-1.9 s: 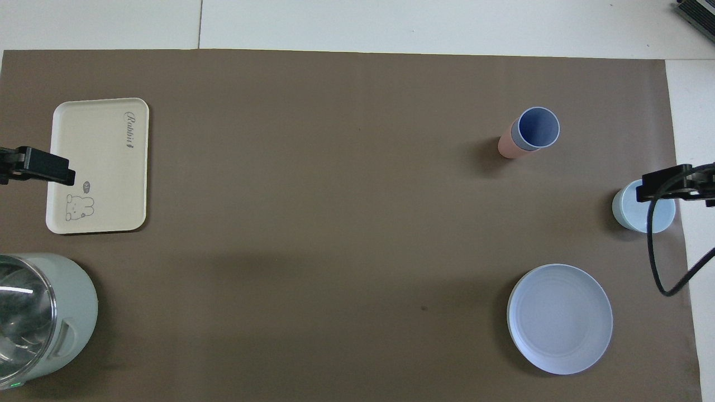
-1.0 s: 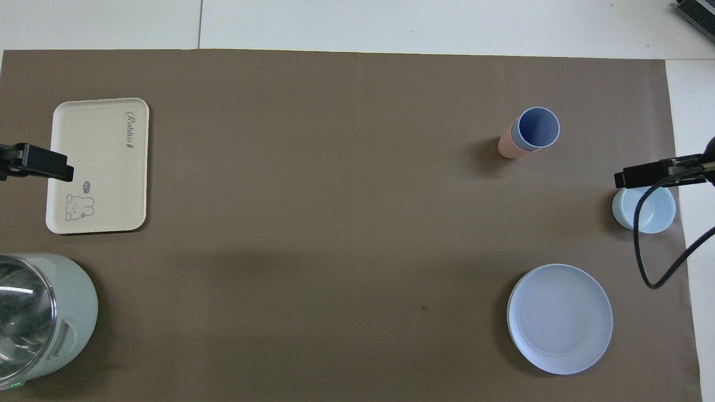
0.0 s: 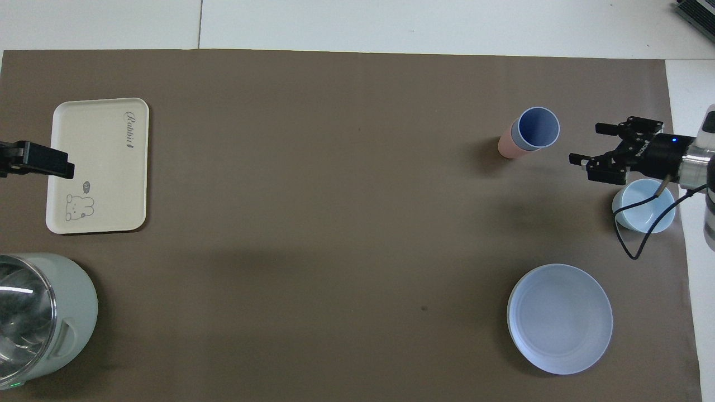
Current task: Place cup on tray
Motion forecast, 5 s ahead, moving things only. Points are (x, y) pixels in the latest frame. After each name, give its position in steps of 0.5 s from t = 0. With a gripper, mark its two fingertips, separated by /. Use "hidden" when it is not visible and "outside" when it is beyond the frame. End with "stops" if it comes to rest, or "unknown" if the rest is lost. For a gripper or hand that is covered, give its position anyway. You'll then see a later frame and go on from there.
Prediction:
blue cup: (531, 132) (531, 132) (531, 132) (531, 132) (531, 132) (531, 131) (534, 116) (516, 111) (453, 125) (400, 144) (383, 151)
pink cup: (522, 137) (522, 137) (522, 137) (522, 137) (522, 137) (522, 136) (527, 123) (513, 121) (462, 135) (415, 154) (400, 163)
robot's left gripper: (66, 171)/(3, 170) (66, 170)/(3, 170) (66, 170)/(3, 170) (66, 170)/(3, 170) (66, 170)/(4, 169) (66, 170)/(4, 169) (67, 169)/(4, 168) (137, 159)/(79, 155) (226, 131)/(180, 142) (310, 106)/(274, 128) (358, 116)/(322, 135)
robot's right gripper: (594, 128)/(570, 156) (562, 128)/(541, 157) (545, 128)/(523, 157) (538, 126)/(514, 153) (533, 127)/(508, 154) (525, 125)/(503, 149) (531, 112)/(508, 135) (520, 103)/(498, 133) (463, 123)/(440, 156) (422, 138)/(401, 177) (409, 144)/(389, 183)

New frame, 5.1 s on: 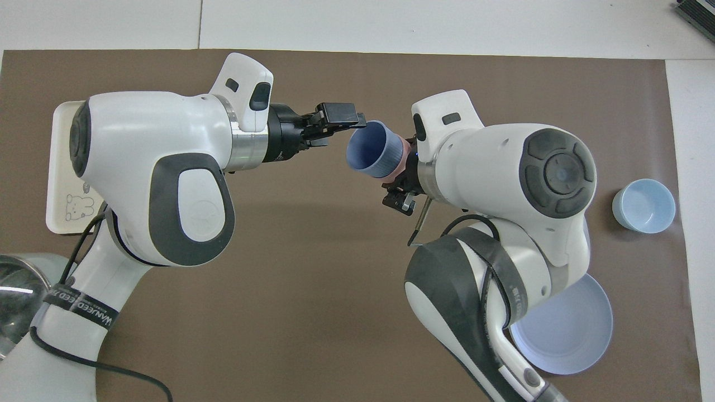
blue cup: (382, 152) (385, 151) (372, 138) (281, 112) (146, 106) (69, 131) (65, 144) (63, 147) stops
pink cup: (399, 164) (401, 163) (401, 161) (414, 150) (475, 107) (516, 96) (542, 113) (543, 125) (542, 133) stops
robot's left gripper: (360, 118)/(325, 136) (370, 149)/(355, 155) (360, 149)/(357, 150) (256, 106)/(253, 107) (117, 105)/(114, 106) (24, 135)/(21, 135) (39, 145)/(36, 145) (41, 148)/(38, 149) (44, 138)/(17, 144) (48, 119)/outside (95, 120)/(38, 120)
robot's right gripper: (409, 144)/(389, 183) (411, 143)/(391, 182) (410, 142)/(390, 181) (419, 138)/(399, 176) (487, 93)/(462, 127) (519, 85)/(497, 112) (546, 105)/(527, 131) (545, 113)/(525, 137) (544, 121)/(524, 145) (551, 118)/(529, 147) (575, 101)/(550, 133)

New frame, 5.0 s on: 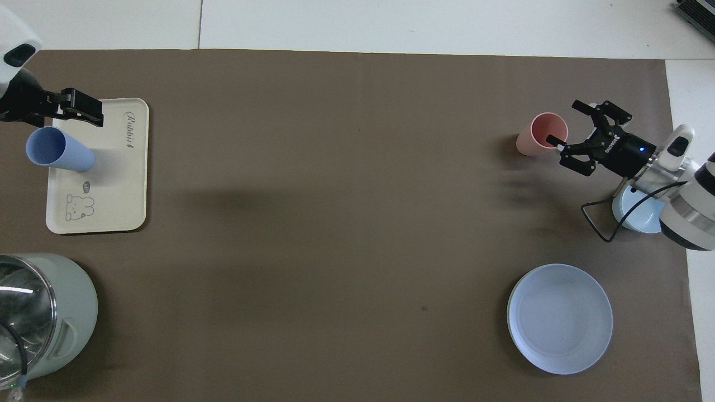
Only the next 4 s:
robot's left gripper: (96, 120)/(39, 120) (78, 153)/(14, 152) (74, 165)/(9, 164) (73, 166)/(8, 164) (73, 166)/(8, 164) (73, 166)/(8, 164) (71, 162)/(5, 161) (68, 148)/(2, 146) (68, 144)/(2, 143)
robot's right gripper: (574, 102)/(549, 134) (613, 93)/(588, 123) (625, 113)/(590, 139) (595, 130)/(548, 148) (613, 157)/(562, 166) (678, 185)/(618, 188) (700, 192)/(639, 193) (700, 200)/(639, 201) (706, 200)/(644, 201)

